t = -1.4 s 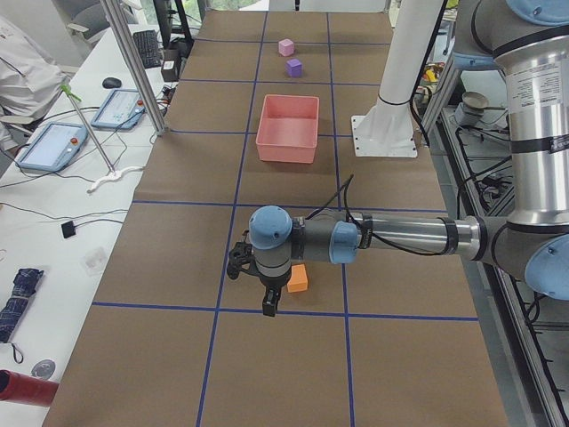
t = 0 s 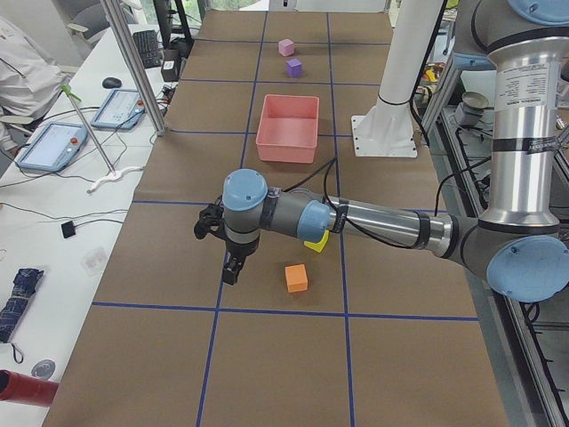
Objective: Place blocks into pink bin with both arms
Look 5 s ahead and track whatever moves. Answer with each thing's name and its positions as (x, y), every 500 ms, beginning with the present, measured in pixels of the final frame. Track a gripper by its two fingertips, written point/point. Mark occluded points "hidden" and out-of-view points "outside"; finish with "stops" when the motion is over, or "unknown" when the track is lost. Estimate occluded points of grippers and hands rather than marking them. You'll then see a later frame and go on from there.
orange block: (296, 278) (296, 278) (296, 278) (296, 278) (296, 278) (296, 278) (296, 276) (294, 271) (283, 244) (258, 186) (273, 167)
robot's left gripper: (233, 280)/(248, 252) (218, 264)/(236, 239) (241, 274)/(250, 246) (276, 280)/(278, 253) (289, 284)/(289, 259) (294, 290)/(294, 266) (297, 291)/(297, 267) (298, 287)/(299, 271) (288, 262)/(290, 246) (260, 196)/(263, 181) (272, 140)/(273, 128)

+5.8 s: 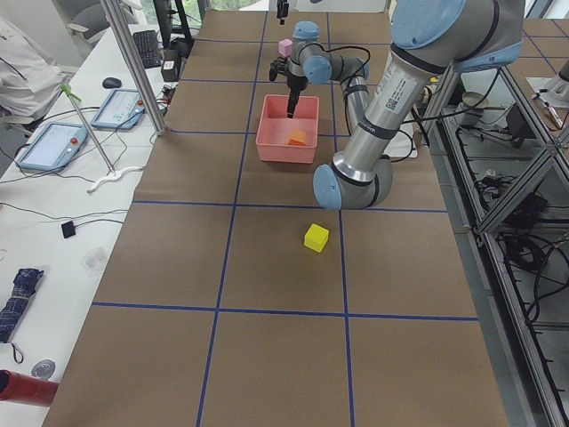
purple block: hidden hidden (293, 68) (293, 68) (293, 67) (291, 65) (288, 64) (283, 62) (281, 85) (279, 109) (277, 122)
robot's left gripper: (289, 119)/(294, 105) (259, 144)/(271, 131) (251, 155)/(264, 142) (251, 155)/(264, 142) (252, 156)/(264, 142) (250, 156)/(262, 142) (236, 187)/(253, 172) (246, 230)/(264, 212) (255, 239)/(271, 219) (267, 238)/(282, 218) (285, 237)/(298, 218)
robot's right gripper: (282, 25)/(279, 19) (288, 42)/(283, 35) (294, 60)/(288, 53) (298, 69)/(292, 61) (298, 73)/(292, 64) (294, 74)/(290, 69) (285, 68)/(283, 63) (282, 68)/(283, 63) (284, 88)/(287, 82) (284, 89)/(288, 80) (273, 74)/(276, 65)

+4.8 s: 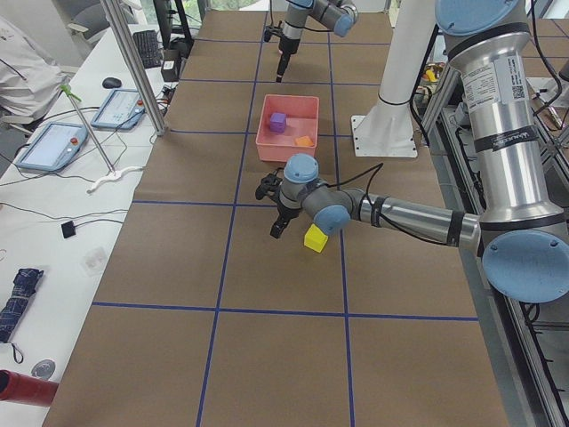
yellow block: (316, 238) (316, 238) (316, 238) (316, 238) (316, 237) (318, 229) (314, 205) (299, 156) (283, 120) (282, 120) (283, 127)
robot's left gripper: (277, 236)/(291, 216) (294, 242)/(306, 223) (304, 245)/(316, 226) (311, 244)/(322, 225) (315, 246)/(326, 228) (317, 244)/(326, 229) (318, 220)/(324, 208) (299, 163)/(304, 152) (284, 126)/(288, 116) (268, 119)/(277, 105) (264, 129)/(275, 115)
robot's right gripper: (278, 82)/(282, 73) (270, 64)/(272, 55) (266, 52)/(267, 43) (265, 45)/(265, 35) (265, 43)/(264, 33) (266, 37)/(264, 27) (267, 24)/(264, 15) (271, 14)/(266, 6) (278, 15)/(273, 7) (281, 17)/(275, 10) (286, 24)/(279, 16)

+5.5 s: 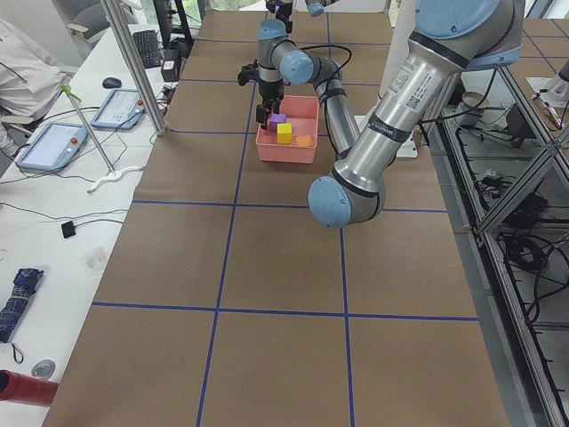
pink block: hidden hidden hidden hidden (269, 44) (272, 52) (279, 70) (285, 92) (291, 116) stops
robot's left gripper: (264, 130)/(276, 116) (264, 130)/(276, 116) (264, 131)/(276, 116) (264, 132)/(276, 118) (257, 145)/(270, 131) (242, 167)/(259, 154) (230, 195)/(249, 179) (227, 202)/(246, 185) (227, 203)/(246, 186) (228, 220)/(246, 200) (228, 250)/(244, 226)
robot's right gripper: (286, 40)/(279, 33) (288, 47)/(281, 40) (290, 51)/(283, 44) (285, 52)/(281, 47) (271, 51)/(270, 46) (265, 56)/(267, 52) (276, 74)/(279, 69) (294, 94)/(297, 87) (297, 95)/(301, 84) (277, 69)/(279, 59) (259, 34)/(258, 24)

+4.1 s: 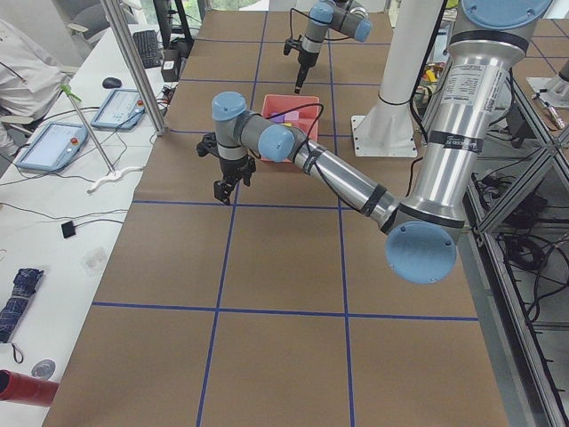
robot's left gripper: (228, 204)/(246, 187) (227, 222)/(244, 202) (229, 257)/(245, 233) (255, 297)/(268, 268) (277, 321)/(287, 288) (280, 326)/(286, 291) (281, 321)/(285, 287) stops
robot's right gripper: (296, 93)/(299, 82) (273, 64)/(275, 54) (258, 30)/(256, 20) (263, 8)/(259, 0) (280, 5)/outside (283, 5)/outside (284, 6)/outside (287, 4)/outside (289, 2)/outside stops

